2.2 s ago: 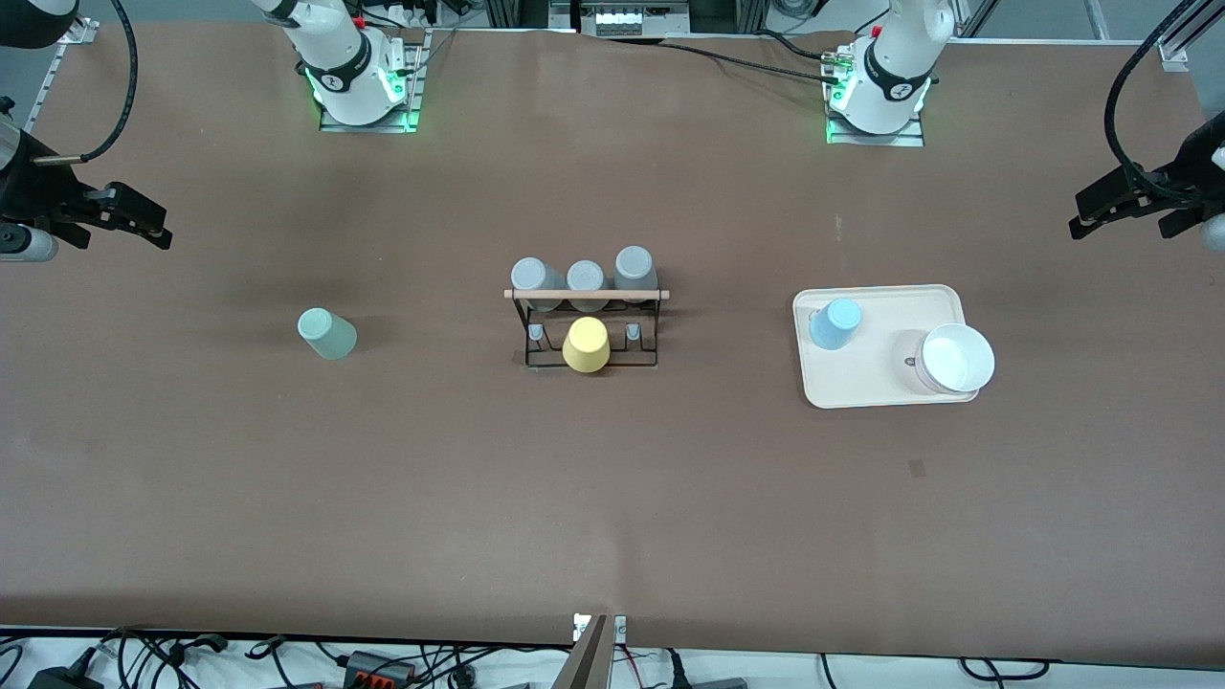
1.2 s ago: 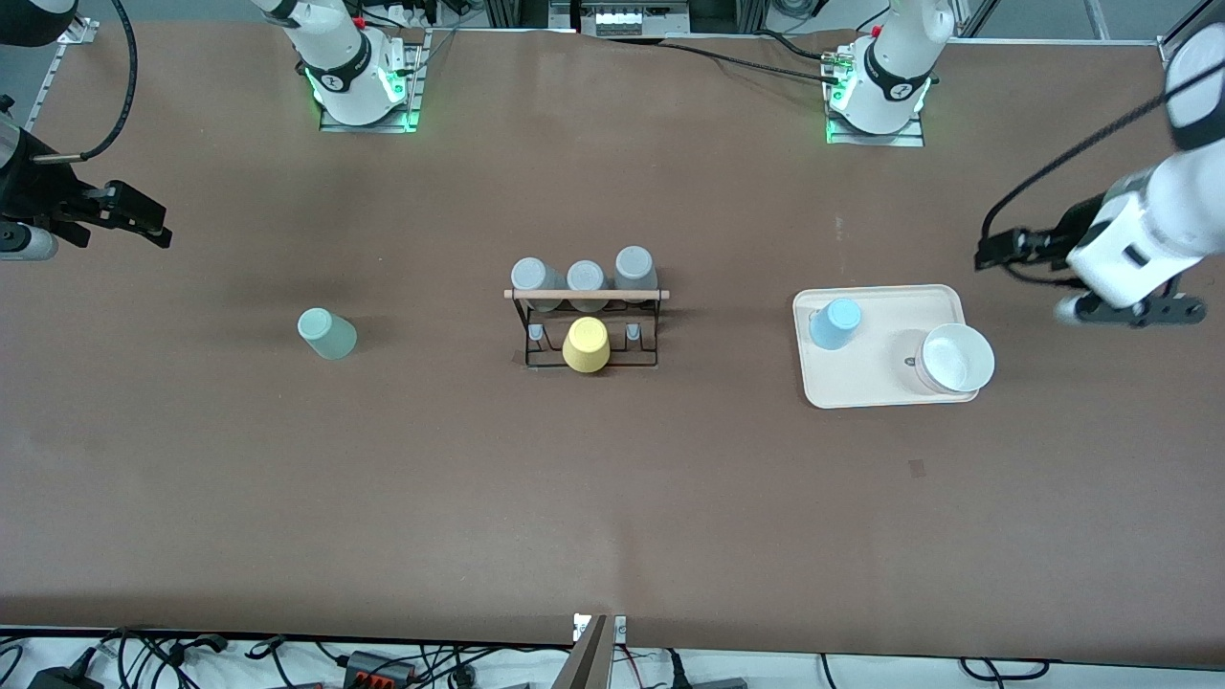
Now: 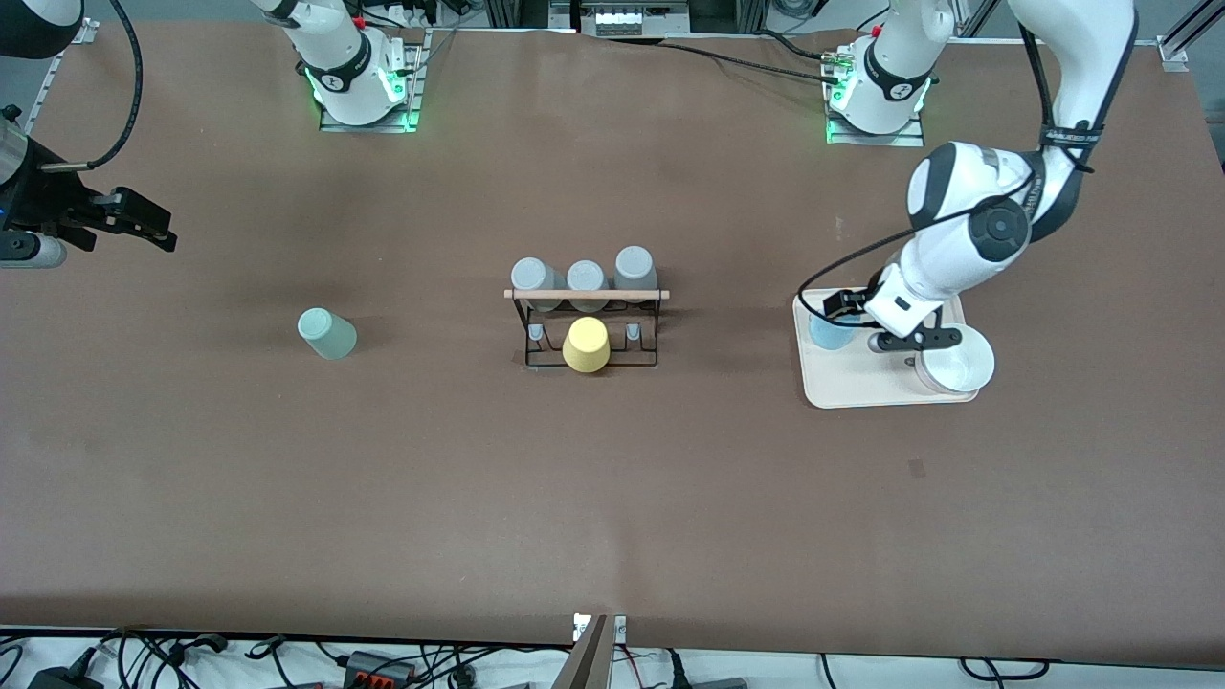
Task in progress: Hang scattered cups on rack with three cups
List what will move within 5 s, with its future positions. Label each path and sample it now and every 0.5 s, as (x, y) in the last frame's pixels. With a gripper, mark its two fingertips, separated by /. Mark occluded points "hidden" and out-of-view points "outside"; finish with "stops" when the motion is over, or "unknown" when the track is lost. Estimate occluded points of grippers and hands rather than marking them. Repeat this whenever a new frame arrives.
light blue cup: (835, 323) (833, 323) (831, 323) (834, 335) (824, 341) (748, 336) (661, 331) (645, 333) (633, 336) stops
robot's left gripper: (833, 317)/(883, 314) (824, 311)/(872, 308) (822, 312)/(856, 310) (826, 322)/(859, 320) (825, 329)/(862, 321) (718, 327)/(755, 312) (647, 318)/(682, 300) (622, 317)/(657, 299) (615, 325)/(649, 307) stops

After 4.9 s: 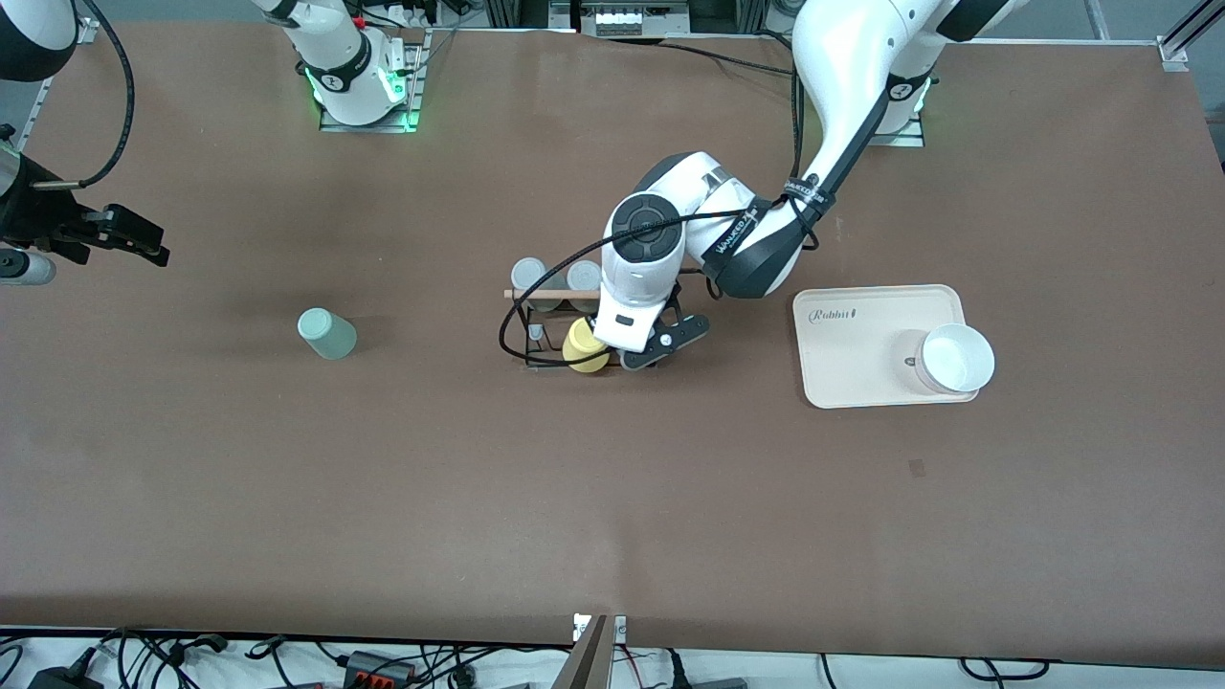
robot's left gripper: (613, 330)/(646, 313) (608, 333)/(652, 310) (667, 337)/(713, 311) (831, 348)/(885, 322) (926, 321)/(992, 304) (1030, 249)/(1107, 246) (1061, 212)/(1142, 212) (1063, 202)/(1146, 203) (1068, 199)/(1152, 200) (1057, 204)/(1141, 206) (1057, 204)/(1141, 206)
robot's right gripper: (89, 257)/(162, 259) (89, 258)/(162, 261) (90, 261)/(163, 264) (126, 282)/(194, 283) (183, 306)/(245, 305) (229, 329)/(287, 326) (272, 331)/(325, 331) (287, 327)/(337, 327) (291, 329)/(341, 329) (301, 333)/(335, 333) (291, 344)/(330, 342)

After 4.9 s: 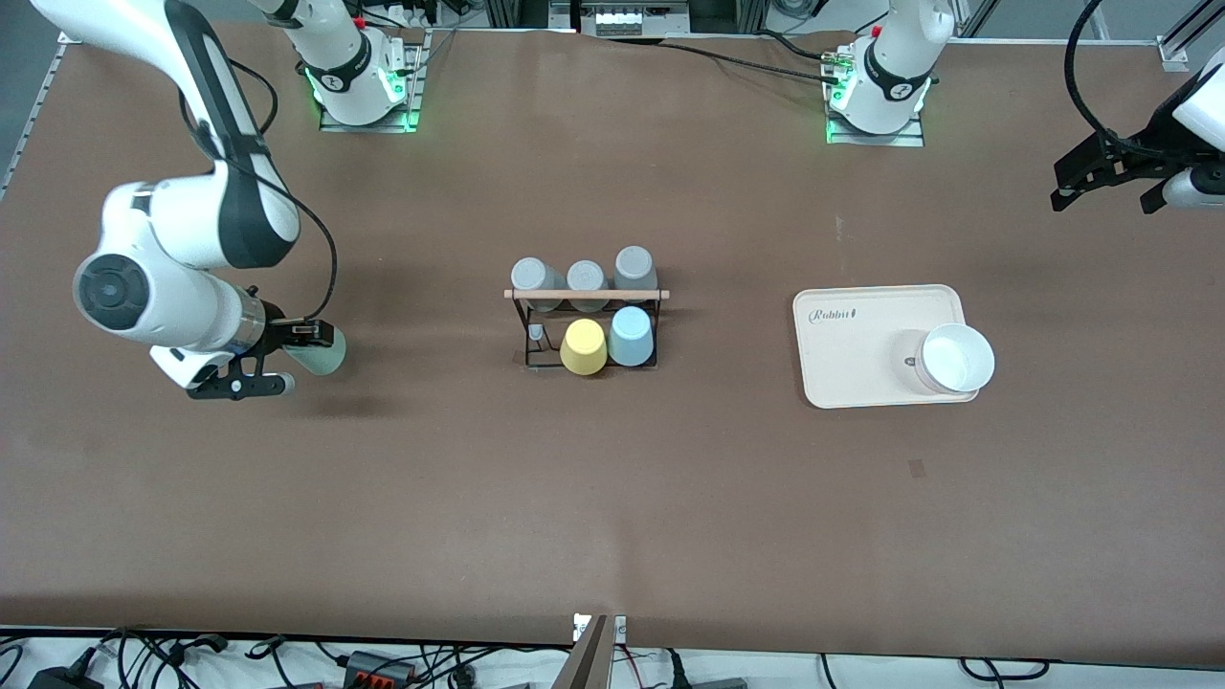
mint green cup: (314, 346) (393, 348) (474, 340) (520, 339) (530, 343) (535, 343) stops
robot's right gripper: (287, 343)/(325, 341) (367, 344)/(407, 343) (441, 329)/(483, 329) (494, 325)/(535, 326) (500, 329)/(540, 332) (508, 329)/(548, 332) (510, 333)/(548, 336) (517, 329)/(555, 333) (491, 339)/(547, 347) (375, 355)/(435, 371) (168, 371)/(231, 384)

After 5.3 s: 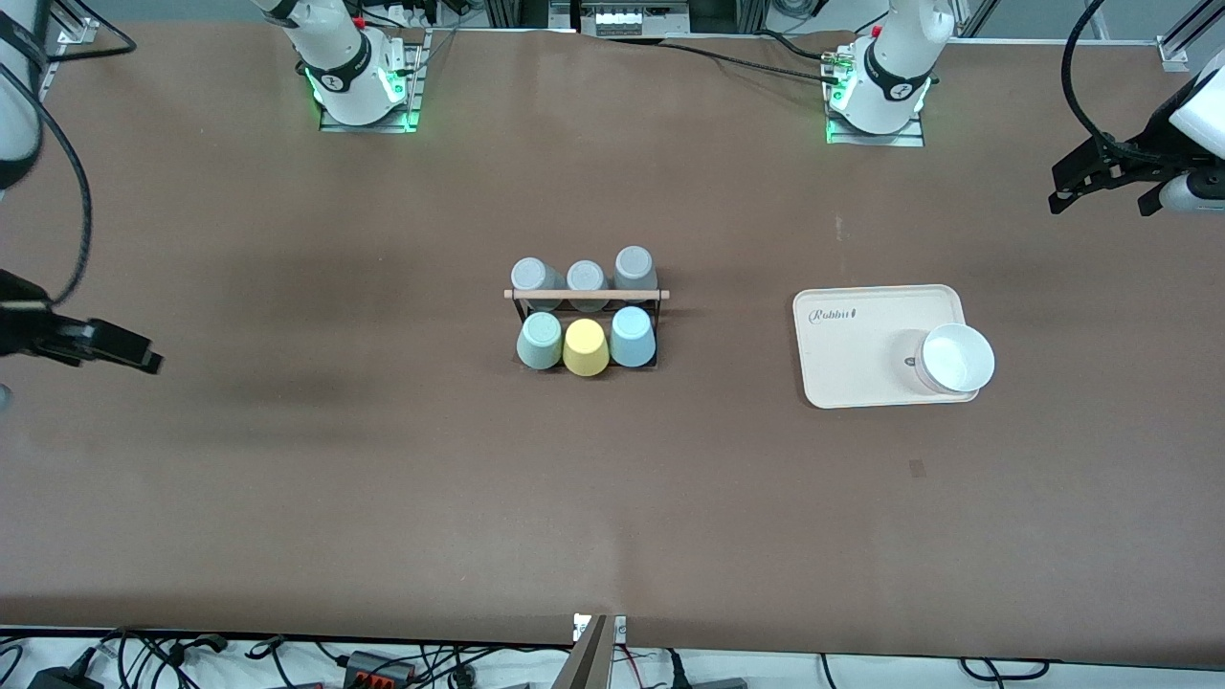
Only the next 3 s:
robot's right gripper: (84, 357)/(154, 364) (30, 332)/(112, 335) (59, 279)/(137, 282) (77, 251)/(153, 254) stops

